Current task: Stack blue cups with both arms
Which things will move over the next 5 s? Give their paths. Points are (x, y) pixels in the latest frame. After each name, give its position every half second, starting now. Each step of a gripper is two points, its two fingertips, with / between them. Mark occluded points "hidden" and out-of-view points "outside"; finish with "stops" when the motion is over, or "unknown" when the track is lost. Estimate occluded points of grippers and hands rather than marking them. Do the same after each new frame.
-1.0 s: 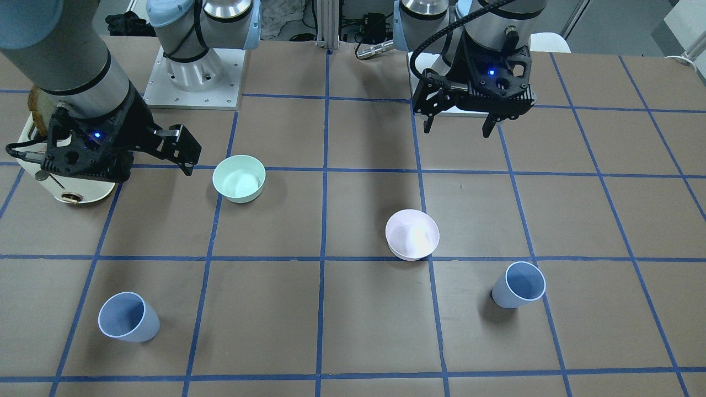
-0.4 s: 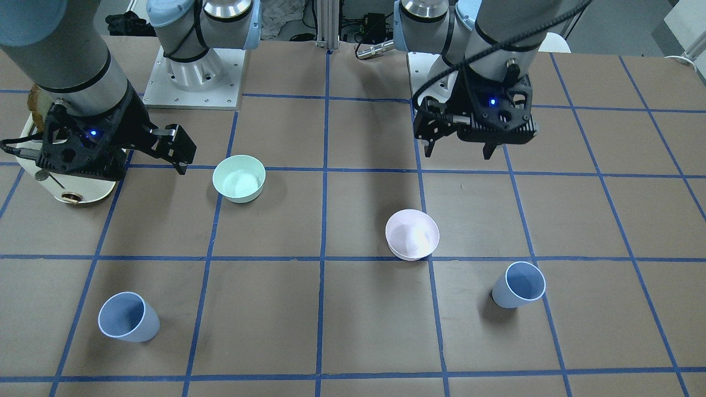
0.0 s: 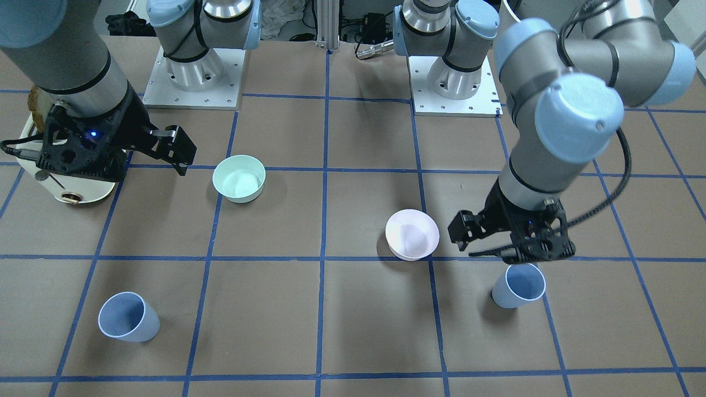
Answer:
blue cup: (518, 285) (517, 286) (515, 288) (469, 290) (403, 291) (352, 316) (338, 323) (334, 325) stops
blue cup: (129, 316) (129, 316) (129, 316) (129, 316) (129, 316) (129, 316) (132, 316) (136, 314) (140, 313) (224, 301) (279, 297)
robot's left gripper: (509, 240)/(461, 246) (526, 279)/(485, 288) (508, 286)/(492, 290) (484, 298)/(482, 299) (386, 286)/(383, 286) (330, 313)/(327, 314) (316, 319)/(311, 319) (331, 311)/(297, 315) (376, 248)/(322, 248) (446, 178)/(390, 172) (464, 165)/(411, 162)
robot's right gripper: (183, 172)/(128, 164) (171, 183)/(116, 174) (134, 242)/(79, 234) (115, 294)/(62, 289) (121, 310)/(71, 304) (121, 313)/(75, 307) (112, 313)/(91, 310) (100, 314)/(97, 313) (113, 311)/(110, 310) (204, 296)/(201, 295) (283, 279)/(281, 278)

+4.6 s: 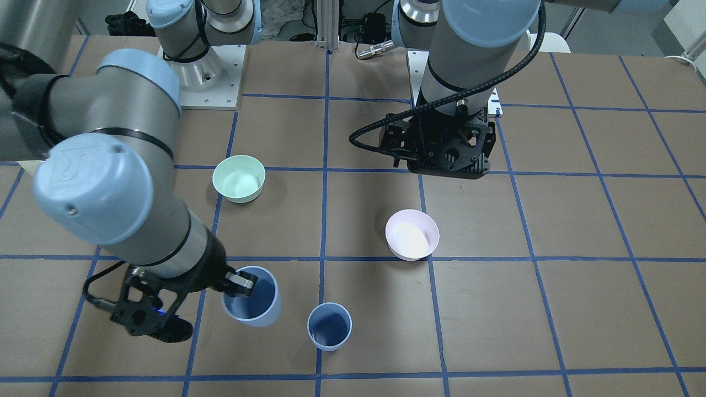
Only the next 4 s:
blue cup: (253, 297) (289, 297) (319, 299) (328, 305) (329, 312) (330, 319) stops
robot's left gripper: (452, 169)/(398, 164) (475, 163)/(423, 161) (500, 162)/(446, 161) (500, 162)/(446, 161) (502, 161)/(447, 160) (502, 161)/(448, 160) (500, 162)/(446, 161) stops
robot's right gripper: (234, 289)/(232, 288) (289, 281)/(287, 280) (303, 292)/(301, 291) (309, 297)/(307, 296) (307, 304)/(299, 301) (306, 301)/(261, 287) (249, 266)/(193, 259) (195, 210)/(138, 206) (192, 177)/(139, 172)

